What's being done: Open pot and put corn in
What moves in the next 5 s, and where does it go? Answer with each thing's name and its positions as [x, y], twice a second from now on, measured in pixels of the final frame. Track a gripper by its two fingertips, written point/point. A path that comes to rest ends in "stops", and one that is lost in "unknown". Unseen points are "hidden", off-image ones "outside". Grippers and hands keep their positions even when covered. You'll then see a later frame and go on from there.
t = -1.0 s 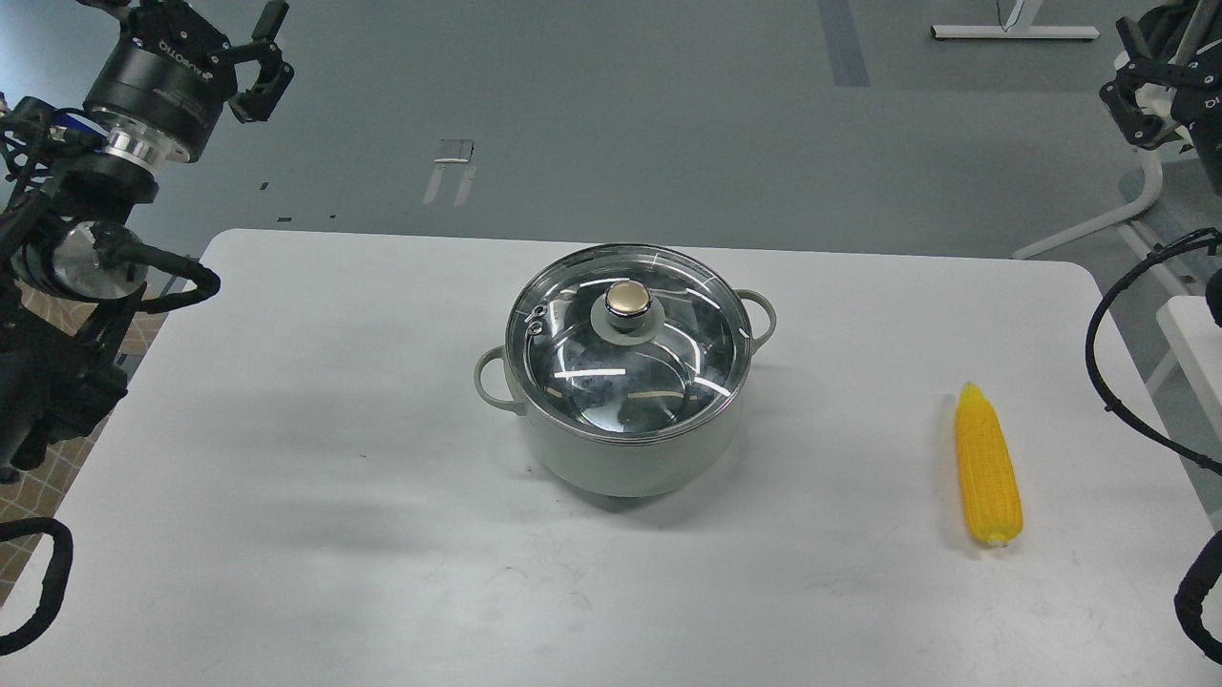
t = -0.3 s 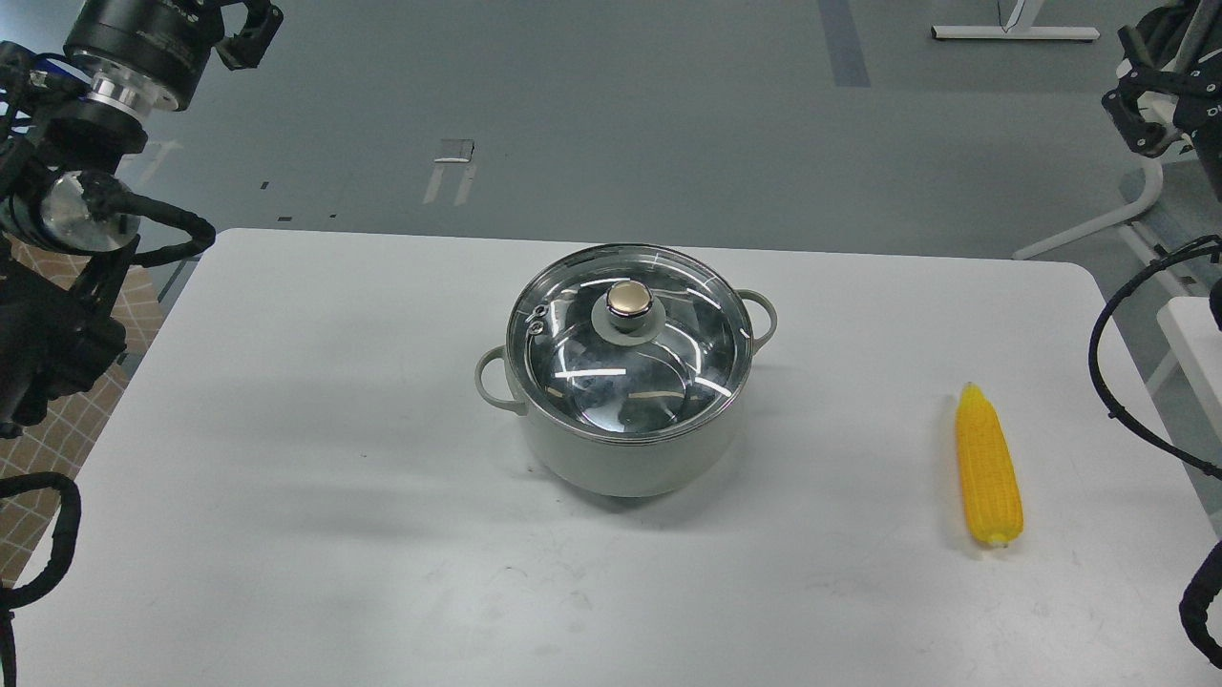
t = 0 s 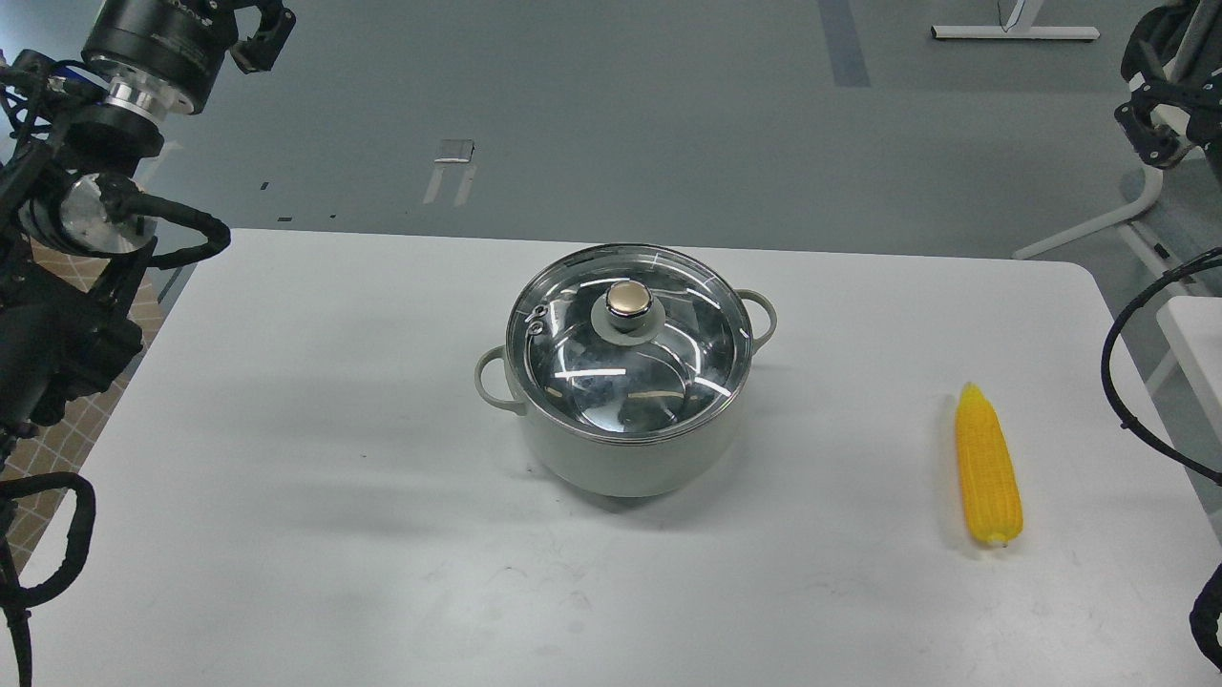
glass pot lid with gold knob: [628, 342] [628, 342] [628, 342] [628, 342] [630, 338] [636, 330] [641, 296] [371, 242] [258, 354] [274, 398] [284, 406]
robot's left gripper: outside outside [712, 244]/[663, 184] [688, 301]/[645, 248] [662, 312]/[625, 268] [664, 303]/[651, 287] [670, 259]/[657, 242] [391, 189]/[375, 179] [271, 312]/[254, 306] [291, 355]/[271, 350] [309, 368]/[256, 353]
robot's right gripper: outside/[1148, 34] outside/[1159, 39] outside/[1164, 49] outside/[1172, 47] outside/[1165, 49] outside/[1162, 51] outside/[1161, 54] outside/[1162, 69] outside/[1160, 53] outside/[1156, 71] outside/[1154, 76]

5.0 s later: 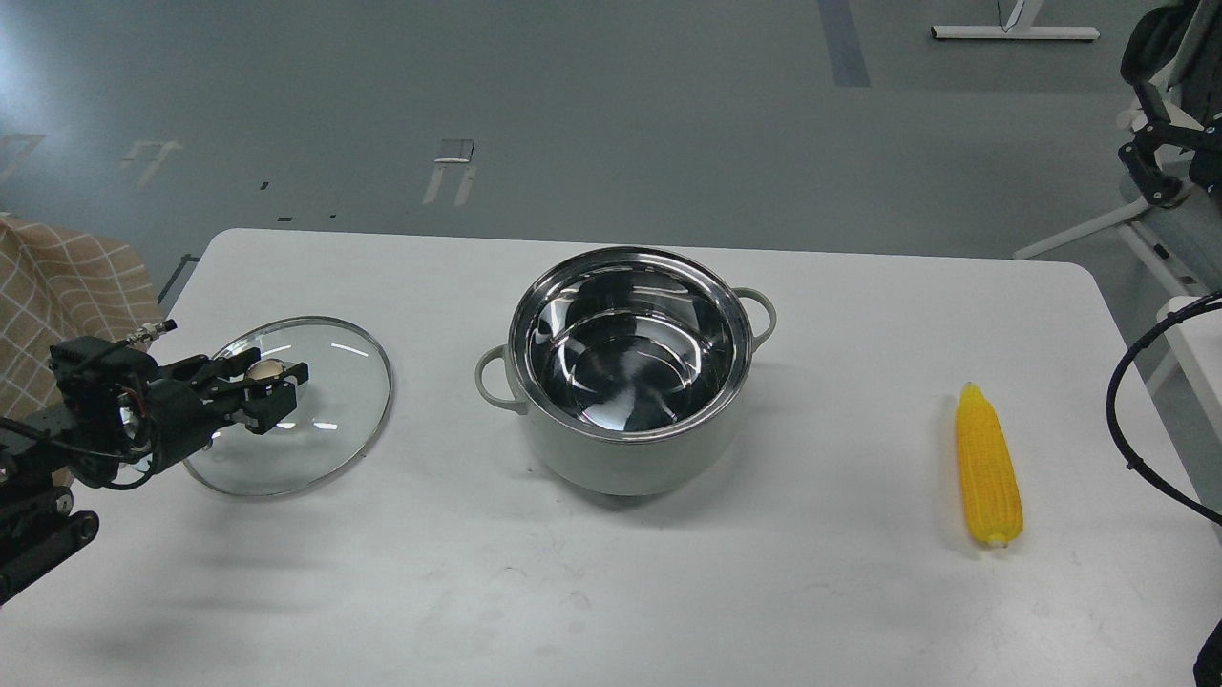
yellow corn cob: [987, 466] [987, 466] [987, 466] [987, 466] [987, 466] [945, 357] [790, 235] [642, 306] [637, 344] [634, 372] [634, 372]
robot's left gripper: [309, 367]/[255, 353] [197, 27]/[163, 63] outside outside outside outside outside outside outside outside outside
robot's right gripper: outside/[1154, 77] outside/[1206, 89] [1074, 180]/[1122, 226] [991, 380]/[1060, 402] [964, 445]/[997, 455] [978, 358]/[978, 358] [690, 200]/[690, 200] [613, 309]/[661, 306] [603, 308]/[670, 303] outside outside

